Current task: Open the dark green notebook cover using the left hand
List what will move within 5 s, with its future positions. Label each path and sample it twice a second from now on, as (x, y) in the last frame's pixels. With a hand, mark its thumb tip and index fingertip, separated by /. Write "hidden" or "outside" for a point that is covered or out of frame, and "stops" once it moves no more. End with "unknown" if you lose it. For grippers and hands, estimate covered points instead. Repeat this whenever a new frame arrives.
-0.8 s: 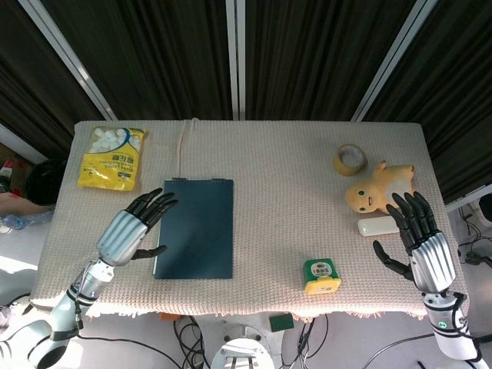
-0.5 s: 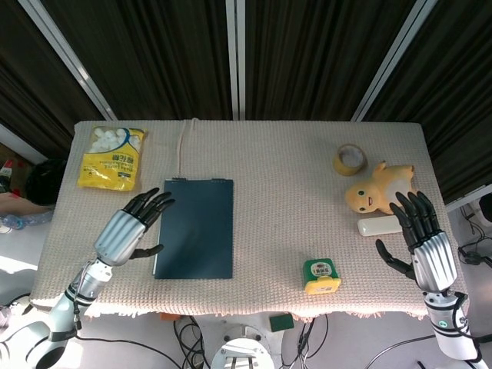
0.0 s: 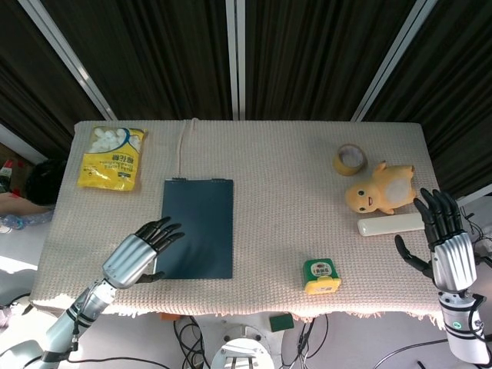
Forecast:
dark green spiral notebook: (197, 228) (197, 228) (197, 228) (197, 228) (197, 227) (197, 225) (198, 221) (198, 218) (198, 218) (198, 217) (199, 204)
left robot hand: (164, 274)/(184, 234) (173, 281)/(192, 247) (179, 284)/(192, 250) (181, 281)/(192, 250) (180, 278)/(190, 248) (179, 274)/(189, 245) (177, 267)/(187, 243) (178, 259)/(185, 242) (181, 244)/(186, 232) (194, 201)/(200, 186) (193, 147)/(194, 134)
right robot hand: (397, 236)/(415, 199) (416, 235)/(441, 200) (423, 235)/(451, 201) (422, 235)/(452, 201) (423, 235)/(452, 200) (424, 235)/(452, 200) (422, 235)/(450, 201) (422, 235)/(450, 200) (421, 233)/(450, 200) (426, 229)/(456, 195) (434, 218)/(465, 182)

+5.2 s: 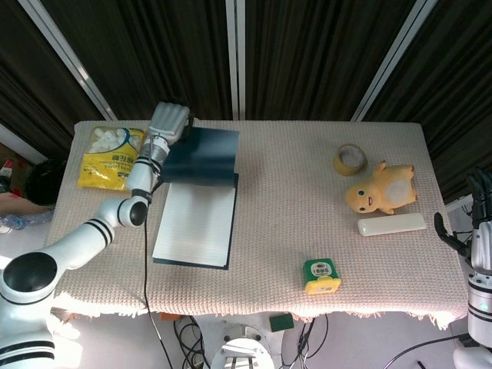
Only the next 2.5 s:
dark green spiral notebook: (199, 198) (201, 182) (202, 171) (204, 178) stops
left robot hand: (191, 125)/(189, 113) (188, 101)/(187, 87) (184, 113)/(177, 65) (200, 116)/(185, 70) (178, 178)/(168, 129) (101, 254)/(82, 208)
right robot hand: (437, 214)/(469, 177) (442, 201)/(475, 164) (440, 204)/(474, 166) (438, 205)/(471, 167) (437, 222)/(463, 184) (431, 250)/(442, 208)

